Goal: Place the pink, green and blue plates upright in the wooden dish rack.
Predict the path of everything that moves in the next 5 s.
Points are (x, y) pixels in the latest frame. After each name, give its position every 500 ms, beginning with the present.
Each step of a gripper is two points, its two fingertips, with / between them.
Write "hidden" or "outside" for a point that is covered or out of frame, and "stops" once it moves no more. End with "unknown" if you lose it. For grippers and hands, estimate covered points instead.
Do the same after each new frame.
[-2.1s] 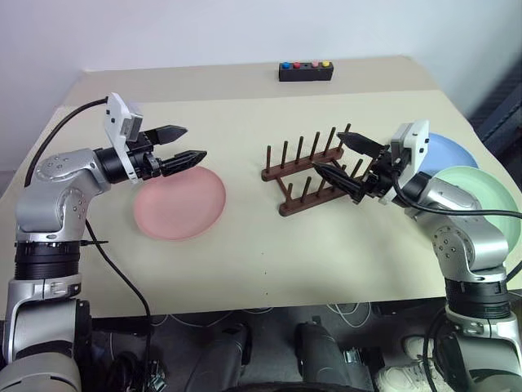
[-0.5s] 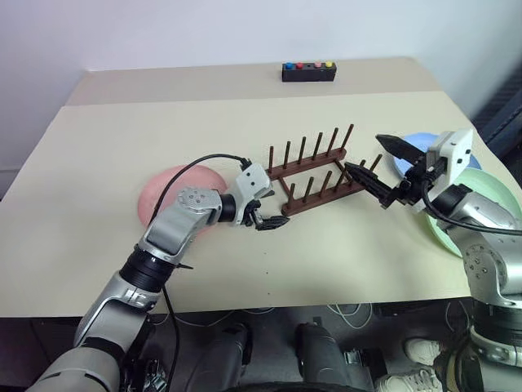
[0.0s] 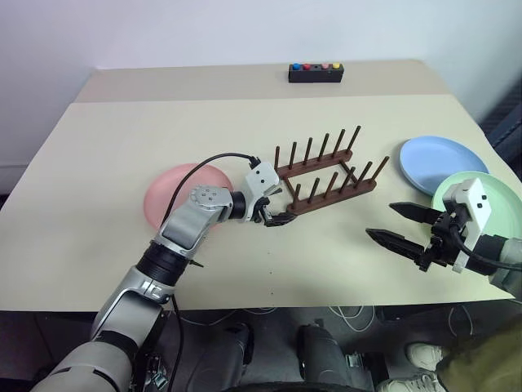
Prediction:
wooden dish rack: (329, 173) (329, 173) (327, 169) (333, 163) (338, 175) (340, 181) (340, 181) (338, 180) (338, 180) (338, 180) (337, 176)
left gripper: (283, 189)/(298, 216) (287, 194)/(301, 219) (296, 202)/(303, 212) (294, 194)/(301, 204) (294, 199)/(299, 212) (294, 202)/(300, 219) (289, 188)/(295, 208) (280, 180)/(282, 183) (289, 212)/(292, 215) (297, 215)/(299, 217) (298, 209)/(300, 212)
right gripper: (388, 205)/(365, 230) (389, 201)/(364, 226) (390, 198)/(364, 225) (393, 196)/(367, 222) (394, 199)/(369, 226) (396, 198)/(369, 225) (389, 201)/(368, 222) (378, 205)/(366, 217) (378, 225)/(376, 228) (378, 217)/(376, 220) (374, 211)/(373, 213)

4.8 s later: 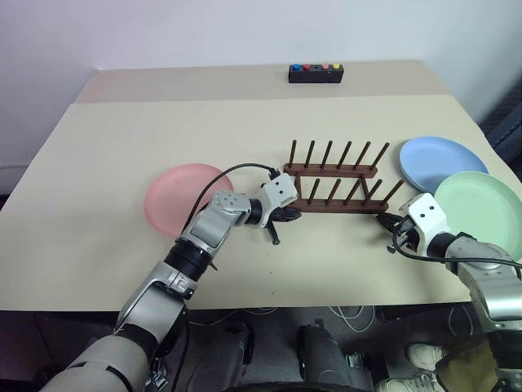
wooden dish rack: (338, 179) (335, 171) (328, 160) (324, 158) stops
left gripper: (299, 212)/(302, 215) (295, 204)/(298, 207) (292, 194)/(294, 197) (289, 191)/(292, 195) (288, 184)/(291, 191) (272, 159)/(275, 176) (204, 136)/(216, 154) (146, 135)/(155, 139) (133, 167)/(152, 161) (135, 191)/(161, 183) (131, 194)/(158, 191)
right gripper: (378, 214)/(376, 216) (369, 206)/(368, 208) (362, 187)/(360, 189) (363, 184)/(360, 187) (384, 176)/(373, 184) (409, 157)/(383, 174) (400, 146)/(375, 174) (363, 156)/(352, 196) (344, 163)/(338, 208) (341, 165)/(334, 211) (342, 163)/(333, 206)

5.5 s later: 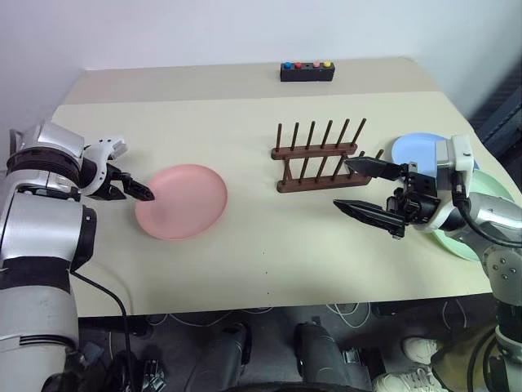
pink plate: (182, 202) (182, 202) (188, 196) (203, 153) (211, 84) (249, 33) (294, 33) (314, 38) (322, 46) (370, 32) (412, 33)
left gripper: (127, 198)/(155, 198) (140, 203)/(154, 204) (152, 197)/(156, 196) (165, 159)/(169, 158) (176, 111)/(180, 110) (210, 74)/(213, 72) (241, 70)/(245, 67) (256, 72)/(259, 70) (269, 77)/(273, 74) (266, 93)/(276, 90) (254, 116)/(268, 132)
right gripper: (343, 161)/(333, 201) (345, 159)/(333, 198) (349, 155)/(335, 193) (349, 148)/(333, 188) (341, 114)/(315, 166) (308, 101)/(296, 149) (290, 100)/(287, 141) (294, 98)/(292, 129) (295, 105)/(296, 115) (328, 80)/(327, 84) (404, 25)/(406, 29)

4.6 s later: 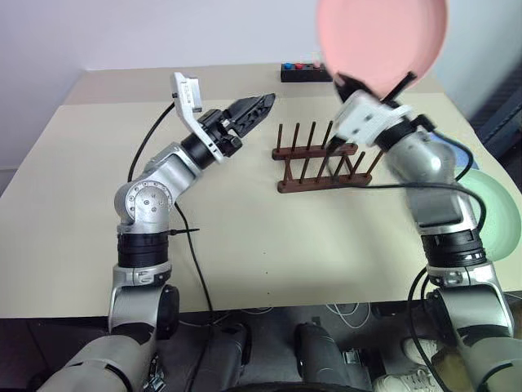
pink plate: (382, 29) (420, 34) (400, 74) (401, 89) (402, 89) (393, 113) (374, 127) (374, 127) (377, 128) stops
left gripper: (265, 96)/(276, 93) (251, 121)/(266, 141) (243, 133)/(259, 155) (244, 132)/(260, 158) (246, 132)/(261, 160) (245, 135)/(259, 163) (245, 135)/(259, 163) (244, 138)/(257, 166) (250, 155)/(256, 185) (274, 187)/(272, 225) (272, 189)/(270, 227)
right gripper: (337, 73)/(334, 78) (421, 13)/(424, 16) (412, 51)/(416, 54) (417, 65)/(420, 68) (426, 63)/(429, 66) (419, 85)/(420, 90) (412, 88)/(406, 102) (439, 68)/(438, 83) (443, 108)/(441, 118) (455, 180)/(418, 195) (453, 224)/(423, 237)

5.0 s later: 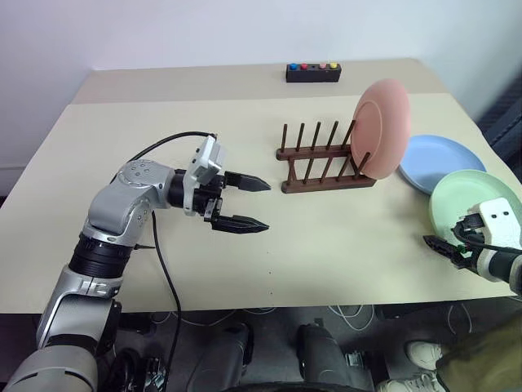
pink plate: (380, 129) (380, 129) (380, 129) (378, 128) (375, 127) (375, 127) (375, 127) (380, 127) (390, 128) (396, 129) (398, 130)
green plate: (479, 217) (479, 211) (477, 158) (433, 91) (388, 24) (356, 70) (352, 91) (347, 110) (341, 126) (338, 129) (341, 130)
left gripper: (272, 189)/(270, 227) (269, 185)/(268, 224) (267, 176)/(269, 212) (259, 158)/(265, 194) (250, 140)/(262, 175) (240, 145)/(252, 179) (241, 147)/(252, 182) (241, 147)/(252, 182) (241, 148)/(252, 183) (242, 149)/(254, 183) (245, 149)/(256, 184)
right gripper: (453, 224)/(423, 237) (440, 224)/(436, 226) (458, 157)/(455, 159) (449, 78)/(449, 80) (440, 0)/(444, 0) (388, 48)/(391, 51) (379, 70)/(383, 71) (371, 86)/(375, 88) (367, 91)/(368, 96) (388, 84)/(383, 95) (442, 80)/(431, 93)

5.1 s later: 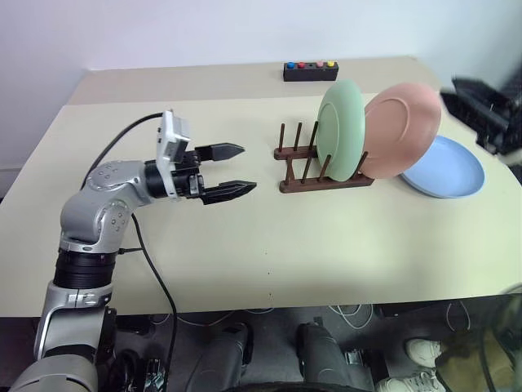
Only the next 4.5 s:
blue plate: (436, 165) (436, 165) (436, 165) (455, 154) (479, 140) (497, 57) (401, 9) (338, 23) (309, 67) (295, 93)
left gripper: (245, 149)/(257, 185) (292, 179)/(309, 212) (314, 181)/(333, 216) (315, 178)/(336, 212) (311, 172)/(333, 205) (299, 155)/(324, 185) (257, 144)/(281, 173) (229, 149)/(251, 178) (223, 151)/(245, 180) (219, 151)/(241, 181)
right gripper: (453, 79)/(440, 92) (440, 177)/(415, 202) (432, 179)/(404, 198) (441, 165)/(421, 177) (453, 150)/(445, 155) (478, 66)/(477, 69) (427, 0)/(430, 0) (375, 15)/(378, 16) (334, 54)/(337, 55) (311, 78)/(314, 79)

